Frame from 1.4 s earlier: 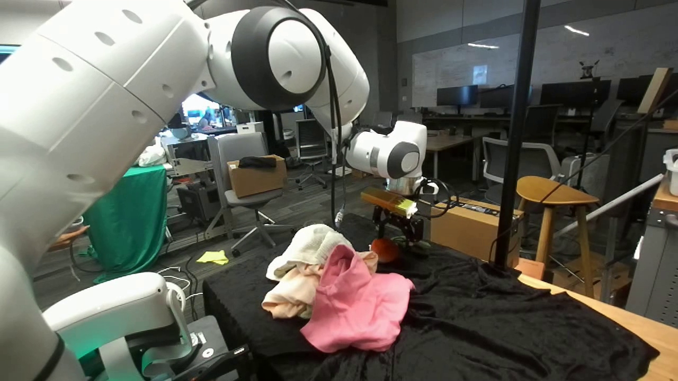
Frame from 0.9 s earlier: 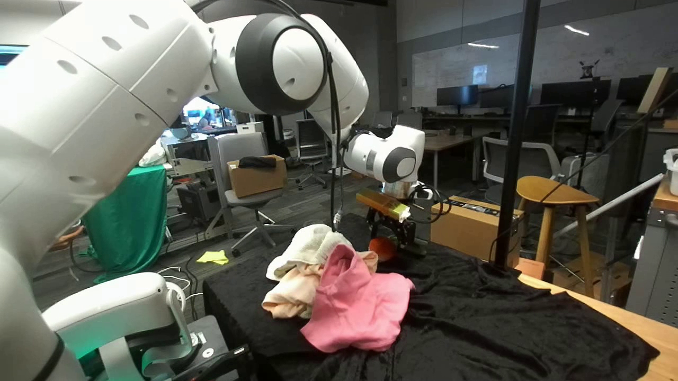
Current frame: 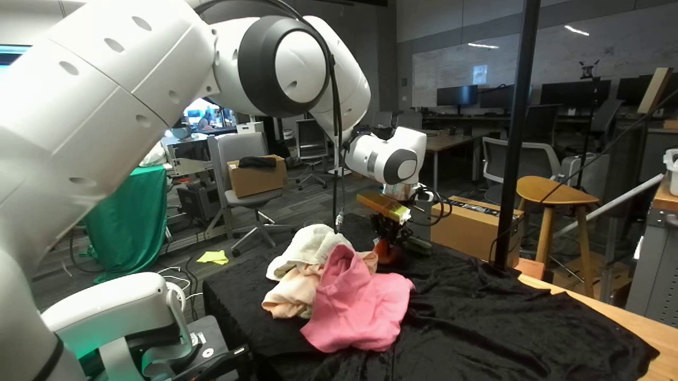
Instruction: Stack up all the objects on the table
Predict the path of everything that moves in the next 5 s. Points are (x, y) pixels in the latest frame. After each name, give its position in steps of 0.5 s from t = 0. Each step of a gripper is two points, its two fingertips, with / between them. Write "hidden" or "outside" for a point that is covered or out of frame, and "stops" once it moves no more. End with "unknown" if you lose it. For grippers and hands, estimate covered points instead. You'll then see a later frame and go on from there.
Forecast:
red plush radish with green leaves: (394, 252) (385, 243) (366, 227) (348, 222) (338, 233) (344, 245) (348, 255) (343, 258) stops
gripper: (388, 252)/(383, 249) (383, 244)/(378, 242) (365, 225)/(360, 222) (341, 218)/(336, 215) (331, 235)/(325, 232) (348, 243)/(343, 241) (343, 254)/(338, 252) (341, 247)/(325, 240) (337, 203)/(308, 194) (316, 173)/(285, 166) (308, 146)/(276, 141)

